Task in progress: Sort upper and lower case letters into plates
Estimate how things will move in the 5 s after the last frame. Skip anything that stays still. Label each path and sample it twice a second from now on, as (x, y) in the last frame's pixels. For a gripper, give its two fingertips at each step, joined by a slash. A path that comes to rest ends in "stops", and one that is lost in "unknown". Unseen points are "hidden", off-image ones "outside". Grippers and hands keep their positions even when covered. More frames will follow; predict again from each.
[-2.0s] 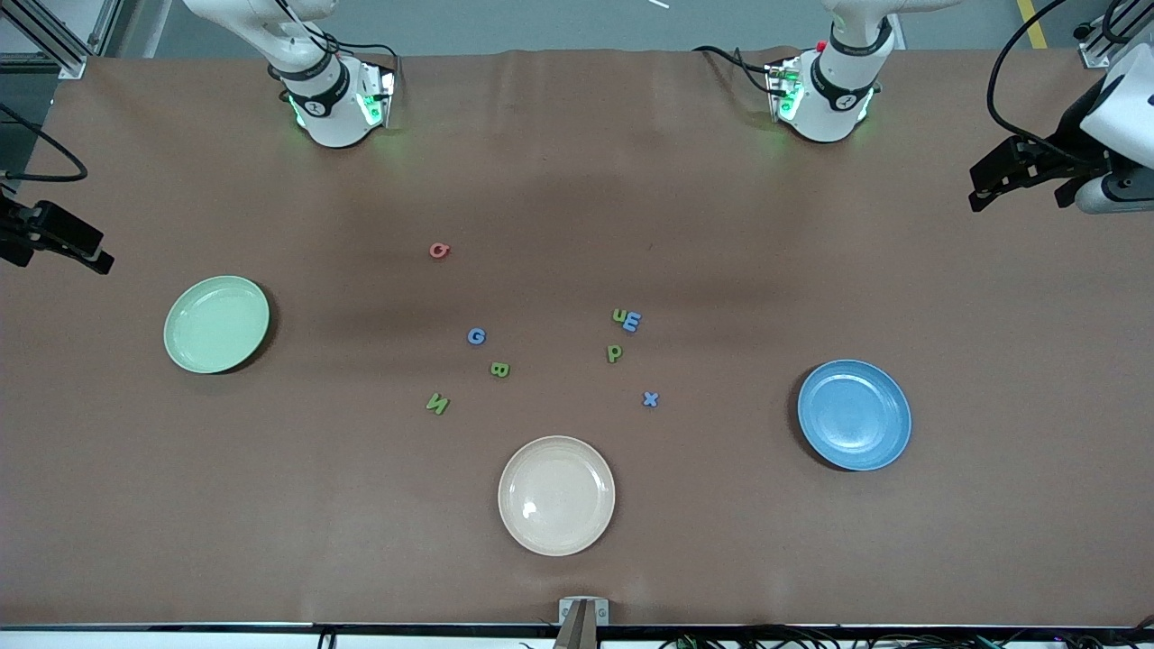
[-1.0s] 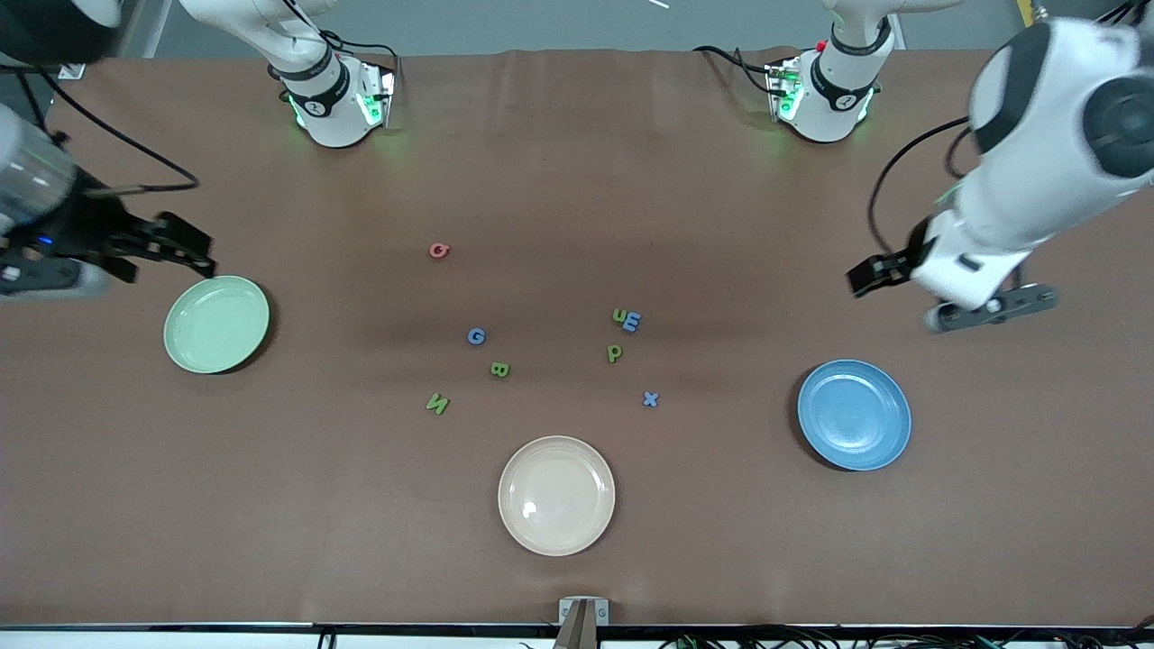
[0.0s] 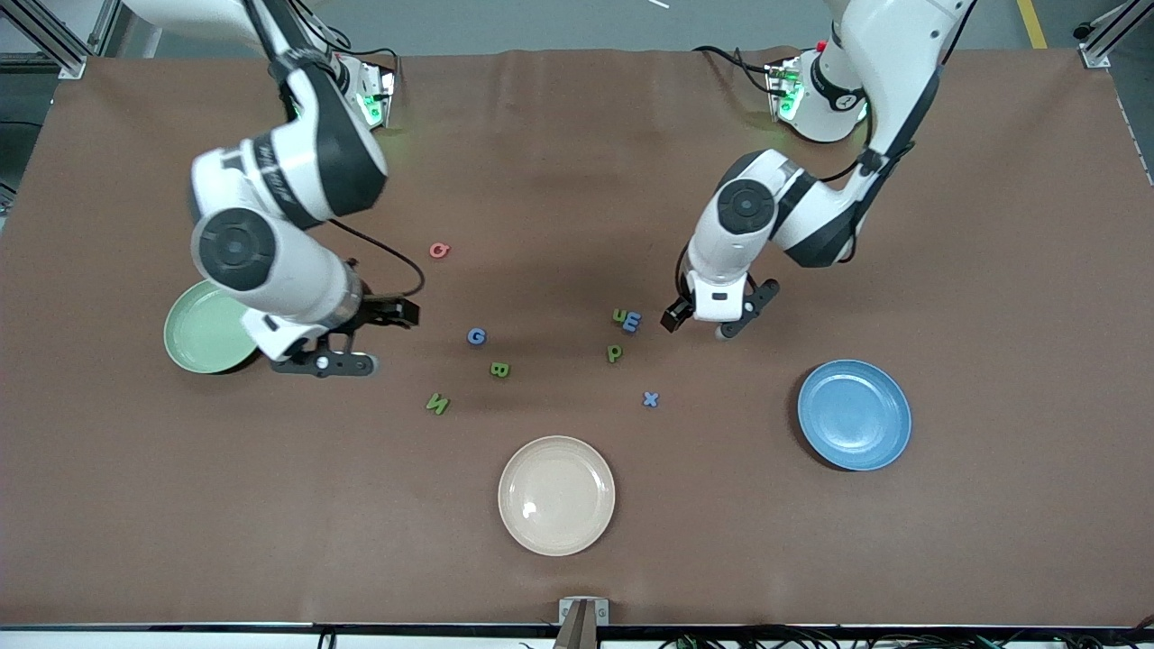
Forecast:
green letter N: (436, 404) (436, 404) (436, 404) (436, 404) (436, 404) (436, 404) hidden hidden hidden hidden (212, 309)
blue letter m: (631, 323) hidden hidden hidden hidden hidden hidden (838, 404) stops
robot's left gripper: (673, 326)/(701, 298) (638, 337)/(658, 305) (623, 336)/(640, 306) (632, 338)/(641, 322) (746, 401)/(757, 384) (830, 411)/(842, 395) (794, 418)/(825, 384) (672, 401)/(699, 365) (653, 412)/(669, 375) (651, 411)/(662, 379) (653, 405)/(658, 393)
robot's right gripper: (350, 320)/(408, 323) (402, 362)/(448, 379) (428, 378)/(466, 400) (423, 389)/(455, 409) (425, 392)/(452, 408) (432, 399)/(447, 407) (421, 388)/(435, 395) (258, 321)/(276, 324) (156, 305)/(173, 303) (193, 313)/(208, 311) (205, 310)/(220, 308)

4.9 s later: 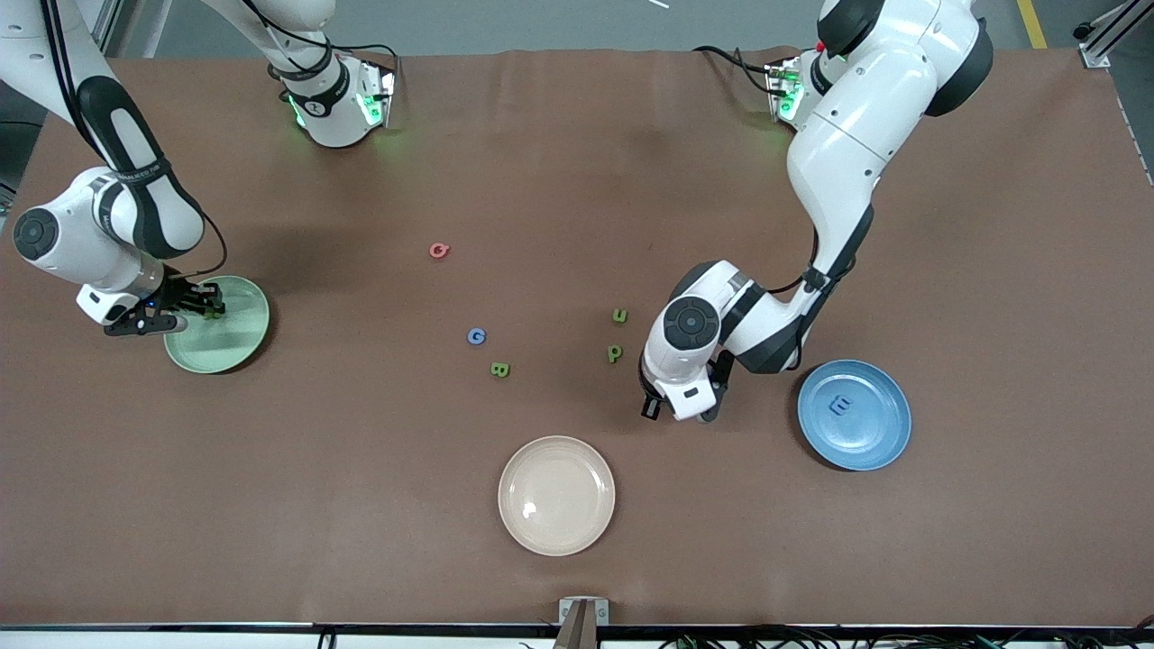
robot's left gripper: (651, 405)/(657, 387) (730, 421)/(736, 409) (835, 425)/(843, 414) (813, 426)/(835, 394) (672, 381)/(709, 350) (603, 358)/(641, 337) (599, 350)/(629, 338) (599, 352)/(624, 343) (607, 356)/(619, 351) (706, 399)/(719, 392) (800, 404)/(813, 397)
robot's right gripper: (205, 310)/(220, 308) (193, 311)/(227, 307) (232, 300)/(278, 302) (363, 302)/(413, 307) (457, 328)/(504, 332) (486, 353)/(531, 356) (486, 362)/(530, 366) (489, 368)/(525, 372) (495, 371)/(514, 374) (484, 369)/(501, 371) (368, 323)/(388, 322)

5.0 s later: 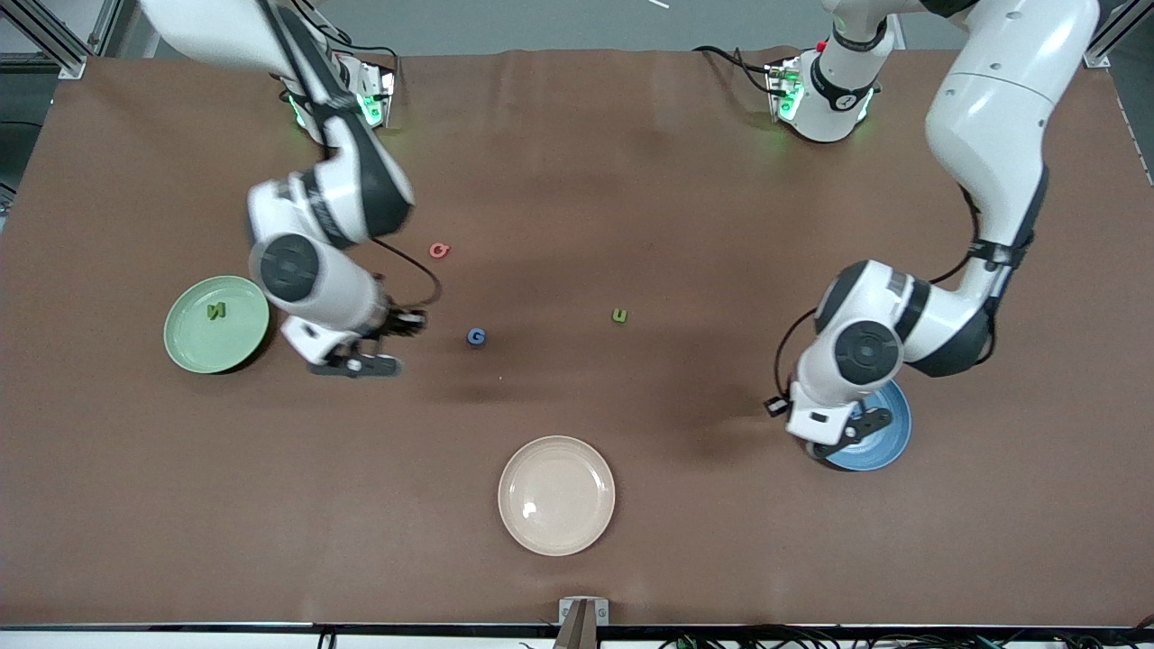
robot's left gripper: (791, 404)/(804, 397) (842, 403)/(858, 393) (731, 369)/(776, 348) (630, 321)/(670, 314) (604, 316)/(637, 318) (605, 315)/(633, 318) (612, 317)/(627, 319) (675, 372)/(689, 371) (803, 417)/(817, 414) (857, 422)/(883, 414) (870, 428)/(926, 411)
robot's right gripper: (383, 328)/(403, 328) (245, 296)/(263, 293) (212, 302)/(229, 298) (232, 310)/(248, 307) (220, 312)/(253, 305) (254, 301)/(302, 297) (379, 287)/(426, 297) (442, 310)/(485, 324) (461, 324)/(497, 338) (469, 329)/(494, 338) (472, 329)/(493, 337)

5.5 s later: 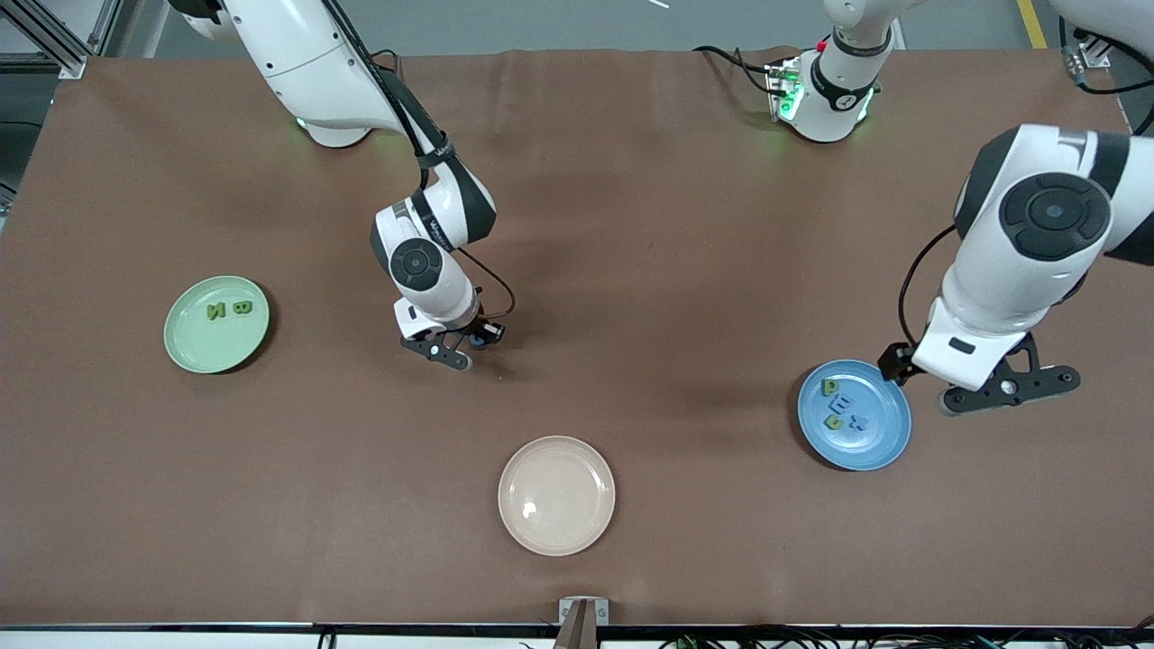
blue letter G: (476, 335) (476, 335) (372, 316) (283, 323) (200, 334) (201, 347) (204, 353) stops
robot's left gripper: (902, 380)/(972, 364) (924, 312)/(1006, 302) (961, 258)/(1046, 251) (995, 210)/(1078, 207) (996, 206)/(1078, 203) (1000, 214)/(1082, 210) (1003, 215)/(1085, 211) (1014, 216)/(1096, 213) (1015, 219)/(1097, 215) stops
robot's right gripper: (471, 331)/(489, 338) (472, 332)/(487, 338) (375, 309)/(393, 313) (235, 313)/(252, 312) (193, 334)/(209, 330) (192, 352)/(209, 348) (187, 356)/(213, 350) (184, 328)/(231, 320) (261, 269)/(312, 271) (344, 251)/(392, 258) (402, 246)/(446, 253)

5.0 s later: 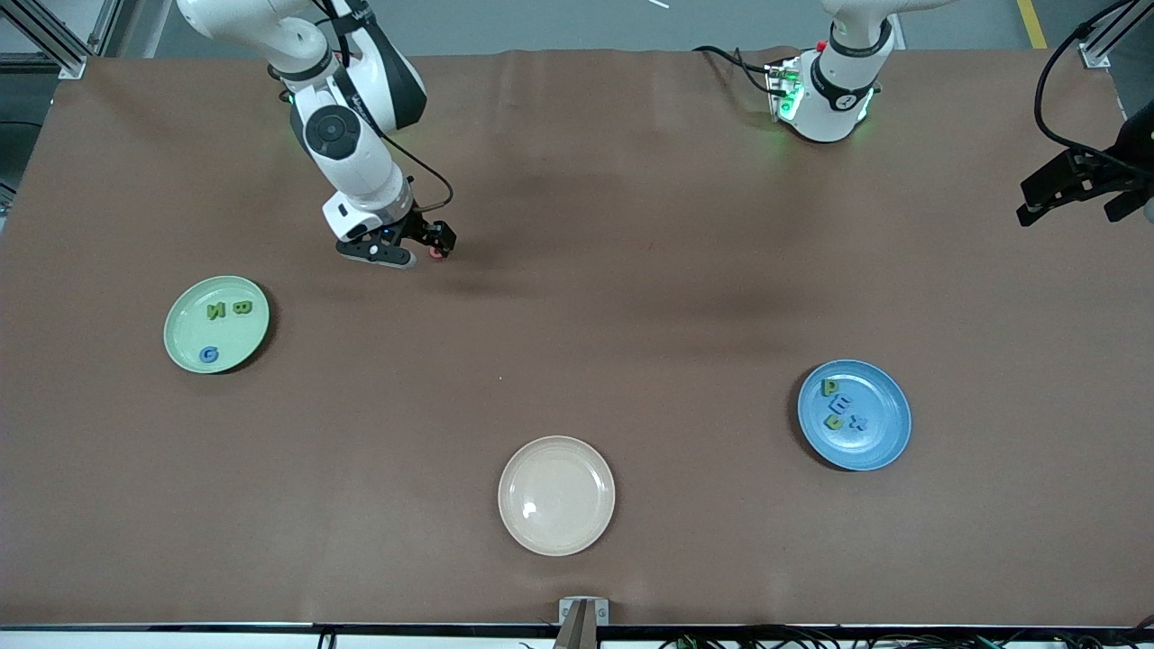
robot's right gripper: (400, 245)/(445, 252) (411, 257)/(453, 263) (431, 248)/(462, 253) (433, 247)/(461, 252) (428, 248)/(460, 254) (422, 244)/(459, 251) (417, 251)/(453, 260) (416, 259)/(450, 268) (420, 262)/(451, 270) (430, 267)/(450, 272) (438, 270)/(445, 272)

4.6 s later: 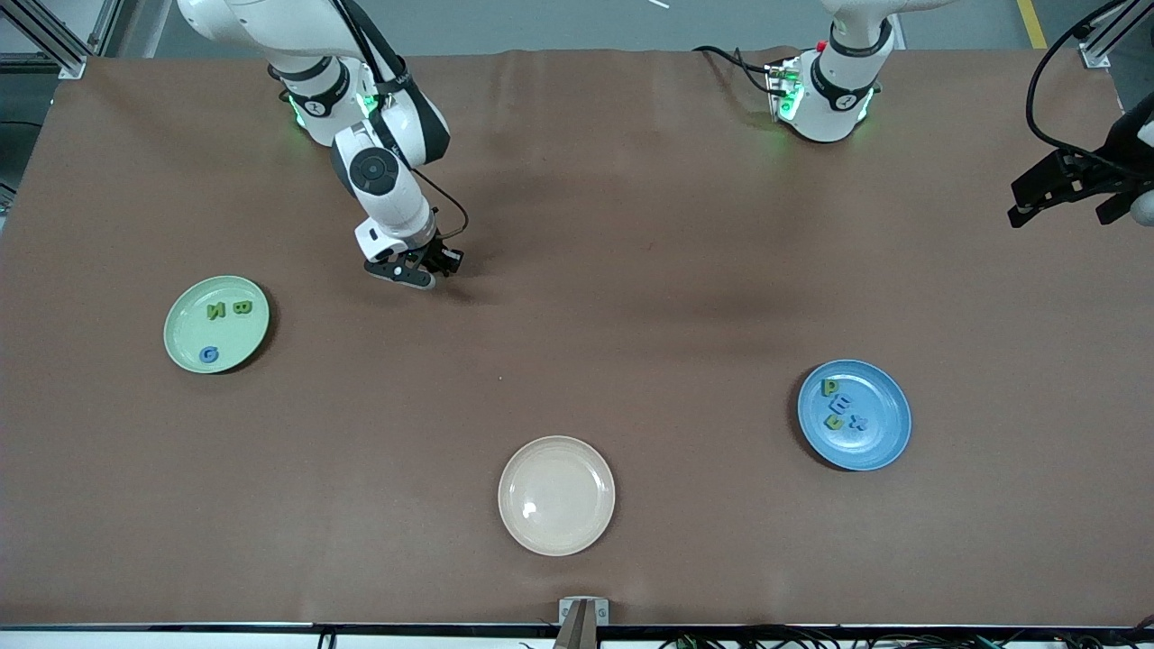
robot's left gripper: (1015, 222)/(1096, 218) (1015, 222)/(1096, 218) (1015, 222)/(1096, 218) (1015, 222)/(1097, 218) (1014, 222)/(1095, 219) (1011, 224)/(1093, 220) (1000, 225)/(1080, 223) (999, 229)/(1080, 228) (1006, 230)/(1087, 227) (1006, 228)/(1087, 225) (989, 224)/(1070, 224)
robot's right gripper: (432, 269)/(447, 272) (439, 270)/(445, 271) (440, 270)/(443, 271) (425, 251)/(429, 252) (241, 289)/(245, 289) (208, 341)/(212, 340) (215, 350)/(218, 349) (221, 349)/(226, 348) (190, 351)/(227, 342) (154, 289)/(209, 281) (101, 221)/(165, 216)

